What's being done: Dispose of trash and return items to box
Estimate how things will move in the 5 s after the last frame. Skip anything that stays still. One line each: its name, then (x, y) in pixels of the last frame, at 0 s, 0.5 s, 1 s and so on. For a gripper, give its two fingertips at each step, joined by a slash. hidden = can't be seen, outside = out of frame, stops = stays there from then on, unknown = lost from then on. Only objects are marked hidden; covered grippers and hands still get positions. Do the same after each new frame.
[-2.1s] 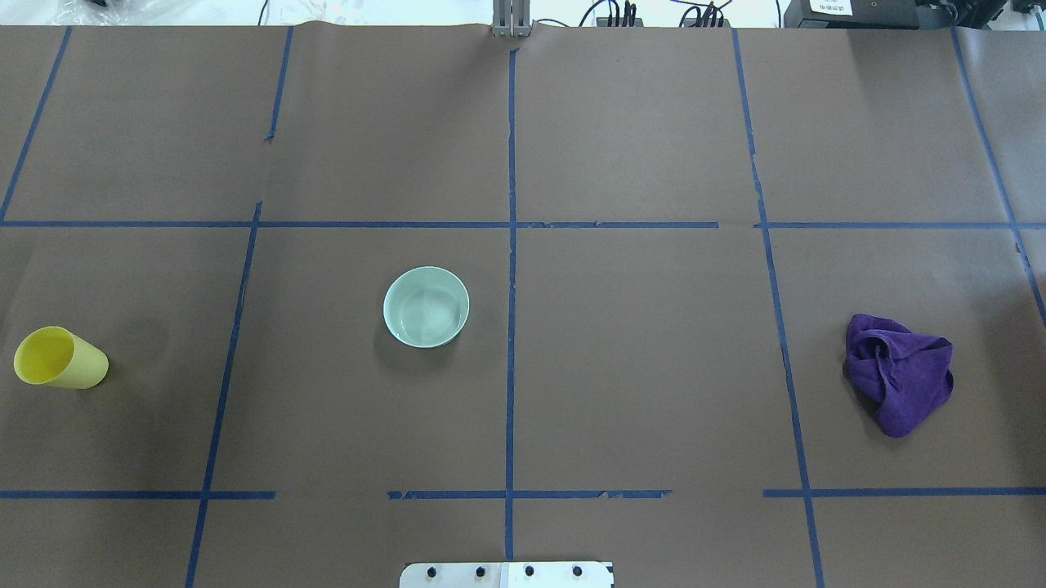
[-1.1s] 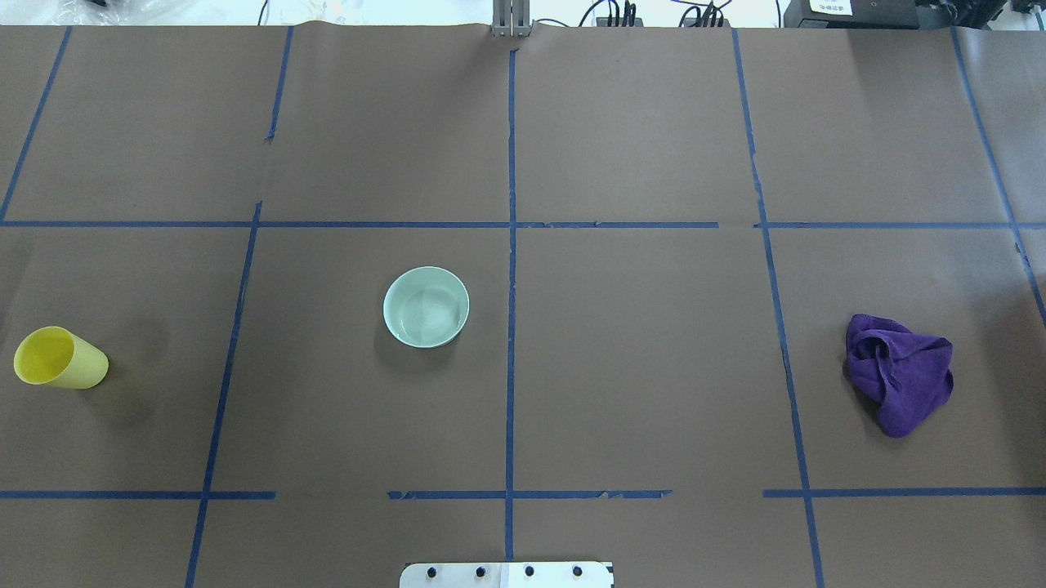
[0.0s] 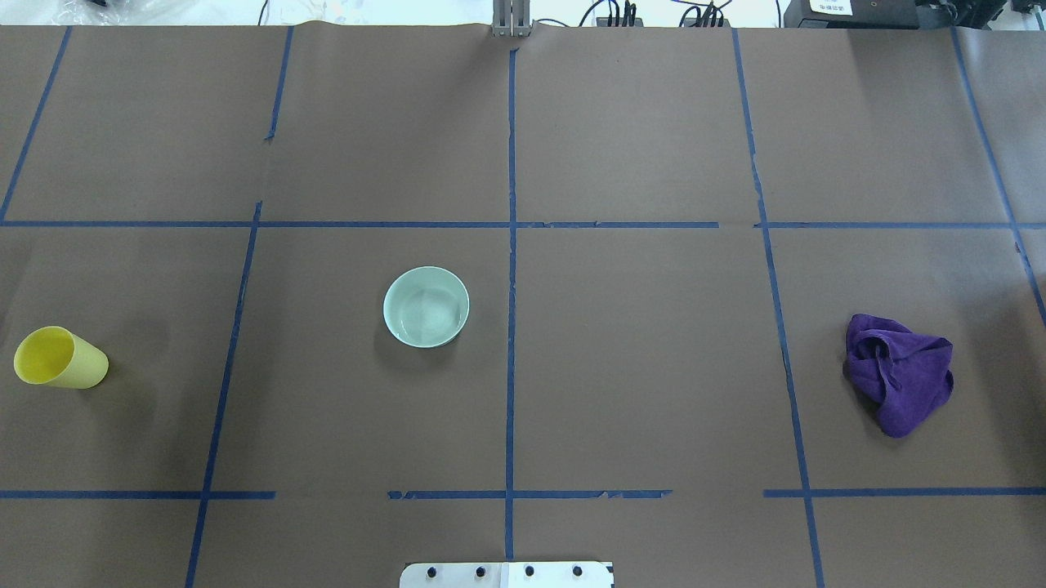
yellow cup: (60, 358) (60, 358) (60, 358) (60, 358) (60, 358) (65, 363) (64, 365) (54, 357) (54, 336) (36, 289) hidden
robot's left gripper: outside outside/(44, 324) (1, 340)/(60, 338) (1, 345)/(62, 344) (13, 355)/(69, 356) (34, 365)/(46, 365) (48, 375)/(49, 375) (30, 363)/(31, 363) (28, 345)/(30, 345) outside outside
robot's right gripper: outside outside outside outside outside outside outside outside (1001, 244)/outside (956, 261)/(1018, 264) (899, 289)/(962, 291)

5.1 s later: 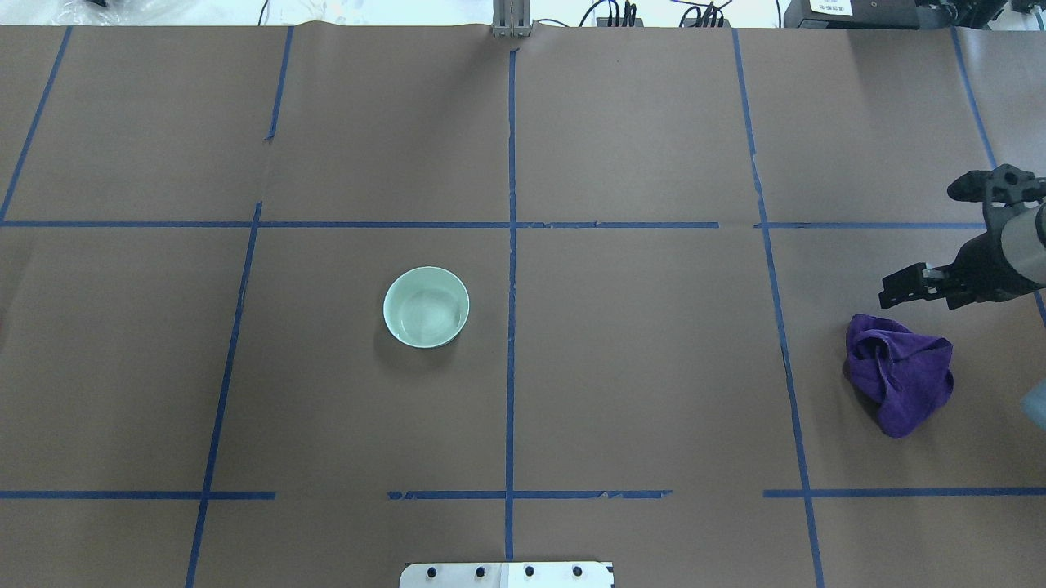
purple cloth: (897, 372) (897, 372) (897, 372) (897, 373) (898, 370) (911, 337) (942, 293) (999, 235) (1029, 206) (1040, 194) (1044, 186)
robot's right gripper: (885, 299)/(948, 300) (846, 340)/(908, 336) (845, 360)/(906, 353) (845, 376)/(904, 369) (866, 376)/(886, 374) (911, 334)/(914, 334) (981, 282)/(985, 282) outside outside outside outside

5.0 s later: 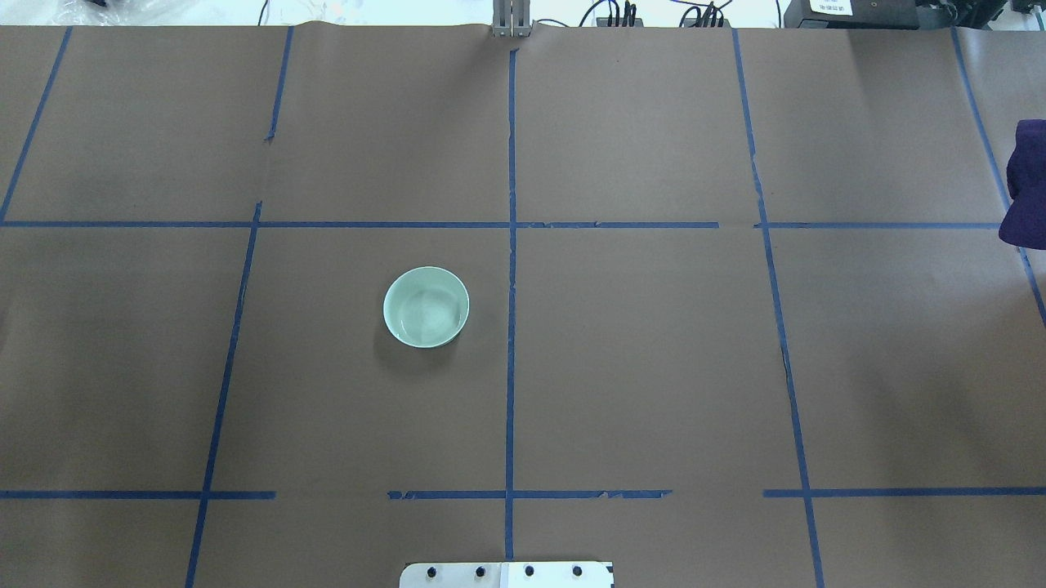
mint green bowl: (427, 307) (427, 307) (427, 307) (427, 307) (427, 307) (427, 307) (427, 307) (427, 307) (428, 312) (430, 314) (404, 270)
robot's left gripper: outside outside outside (85, 226)/(149, 231) (185, 284)/(246, 281) (264, 318)/(324, 310) (341, 340)/(397, 330) (358, 337)/(406, 329) (376, 335)/(404, 330) (401, 328)/(403, 328) (370, 289)/(372, 289)

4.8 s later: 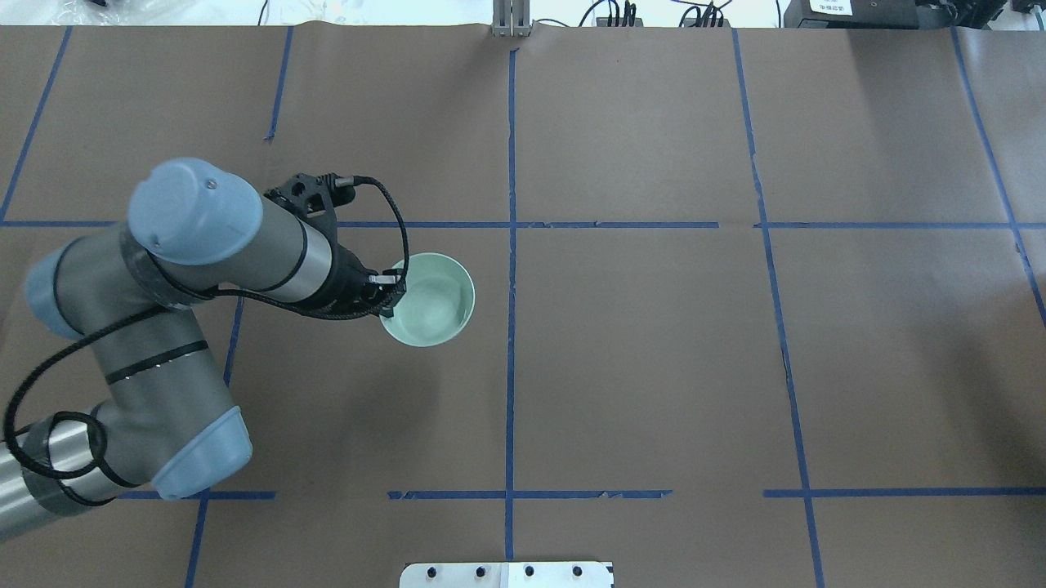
mint green bowl: (427, 299) (343, 229) (220, 186) (93, 163) hidden hidden hidden hidden hidden hidden hidden
robot's left gripper: (390, 311)/(392, 311) (312, 237)/(314, 237) (188, 192)/(190, 192) (8, 154)/(10, 154) outside outside outside outside outside outside outside

